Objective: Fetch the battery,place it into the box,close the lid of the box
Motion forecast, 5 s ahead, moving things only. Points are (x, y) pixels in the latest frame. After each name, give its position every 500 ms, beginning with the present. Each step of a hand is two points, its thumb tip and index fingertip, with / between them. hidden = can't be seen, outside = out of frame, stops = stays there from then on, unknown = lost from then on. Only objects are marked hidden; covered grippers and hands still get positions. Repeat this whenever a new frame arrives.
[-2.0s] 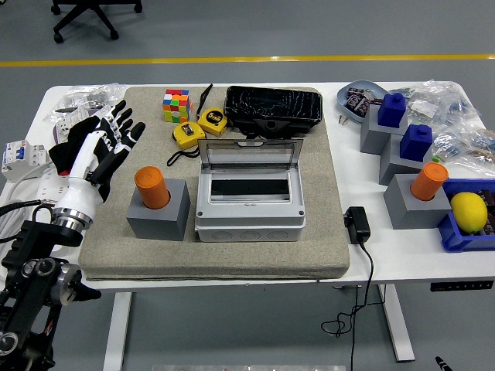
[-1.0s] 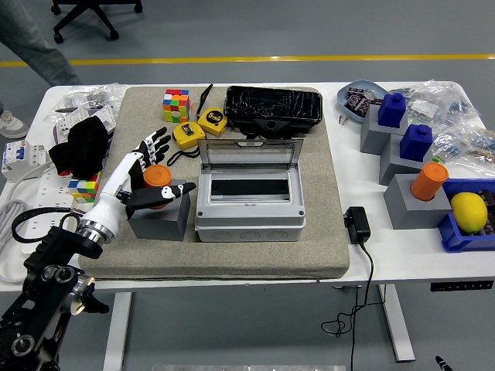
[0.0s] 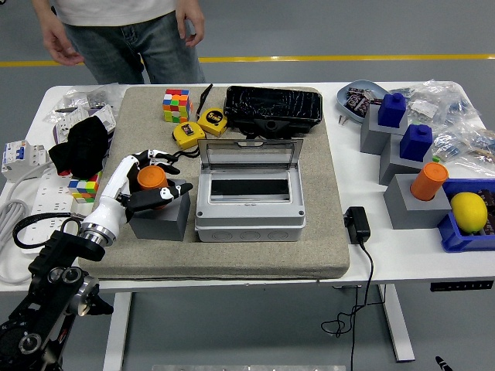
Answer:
orange cylindrical battery: (155, 188) (155, 188) (156, 188) (155, 188) (151, 189) (145, 184) (146, 169) (156, 148) (201, 161) (247, 195) (257, 199)
left robot hand: (191, 185)/(176, 158) (193, 186)/(178, 164) (195, 187)/(178, 167) (194, 187)/(170, 171) (191, 184)/(166, 170) (188, 175)/(161, 162) (191, 160)/(162, 146) (207, 151)/(175, 125) (254, 175)/(227, 138) (294, 220)/(274, 168) (303, 222)/(285, 173)
human hand on the right: (183, 37)/(189, 46) (231, 126)/(239, 134) (241, 141)/(240, 158) stops
human hand on the left: (73, 53)/(81, 60) (136, 12)/(133, 20) (174, 17)/(169, 25) outside outside outside outside outside outside outside outside

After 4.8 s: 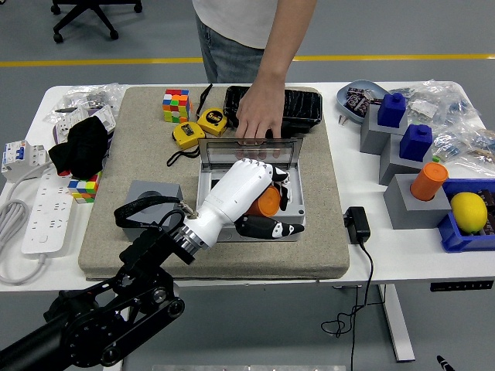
orange cylindrical battery: (258, 202) (254, 193) (254, 187) (253, 181) (251, 178) (250, 183) (243, 190) (232, 191) (230, 190) (233, 190) (245, 191)
left robot hand: (303, 228)/(288, 177) (302, 214)/(282, 168) (303, 206)/(279, 161) (303, 198)/(276, 155) (301, 194)/(275, 152) (302, 199)/(276, 156) (303, 201)/(279, 157) (311, 196)/(288, 151) (299, 167)/(282, 128) (192, 79)/(208, 66) (52, 50)/(105, 39)
human hand on the right: (241, 141)/(240, 158) (241, 141)/(240, 158) (241, 141)/(240, 158) (241, 141)/(240, 157) (241, 141)/(240, 156) (241, 141)/(240, 156) (241, 141)/(240, 156) (248, 138)/(249, 152) (276, 141)/(287, 151) (267, 196)/(280, 215) (286, 193)/(275, 202)
human hand on the left: outside (180, 30)/(171, 40) (188, 35)/(182, 42) (194, 39)/(191, 44) (194, 39)/(192, 45) (193, 39)/(190, 45) (192, 38)/(190, 44) (193, 37)/(189, 42) (204, 30)/(197, 32) (220, 21)/(215, 24) (224, 21)/(219, 24)

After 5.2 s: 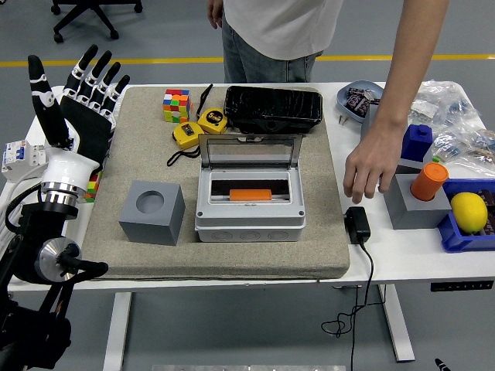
transparent box lid: (251, 151) (251, 151) (251, 151) (251, 151) (251, 151) (251, 151) (251, 151) (251, 151) (252, 164) (251, 185) (251, 185)
left robot hand: (33, 56)/(95, 47) (32, 64)/(95, 54) (31, 66)/(94, 56) (32, 65)/(96, 56) (31, 65)/(93, 57) (136, 76)/(154, 72) (219, 133)/(202, 107) (238, 160)/(216, 121) (268, 203)/(252, 158) (284, 244)/(273, 197) (277, 171)/(262, 122)
human hand on the right: (348, 194)/(356, 202) (241, 138)/(238, 155) (242, 141)/(240, 160) (242, 141)/(240, 159) (242, 141)/(240, 159) (242, 141)/(240, 159) (242, 141)/(240, 159) (242, 141)/(240, 159) (242, 144)/(240, 159) (241, 145)/(240, 161) (202, 103)/(220, 111)
human hand on the left: (220, 23)/(215, 28) (199, 26)/(195, 31) (194, 25)/(192, 29) (193, 31)/(191, 36) (194, 33)/(192, 38) (195, 33)/(193, 39) (194, 34)/(193, 39) (193, 34)/(192, 39) (193, 34)/(191, 39) outside outside

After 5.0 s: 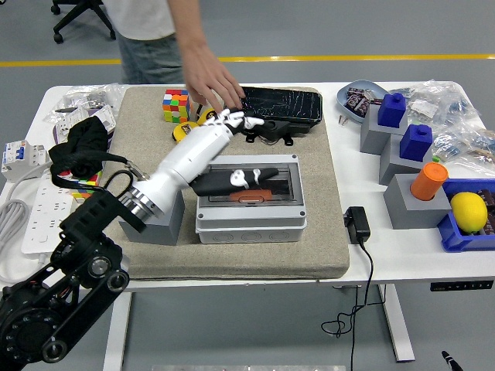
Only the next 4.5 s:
left robot hand: (277, 171)/(262, 122) (114, 74)/(139, 58) (22, 74)/(79, 66) (34, 78)/(85, 72) (41, 78)/(91, 73) (36, 76)/(88, 71) (34, 77)/(86, 72) (34, 78)/(81, 72) (35, 79)/(81, 73) (37, 80)/(87, 75)

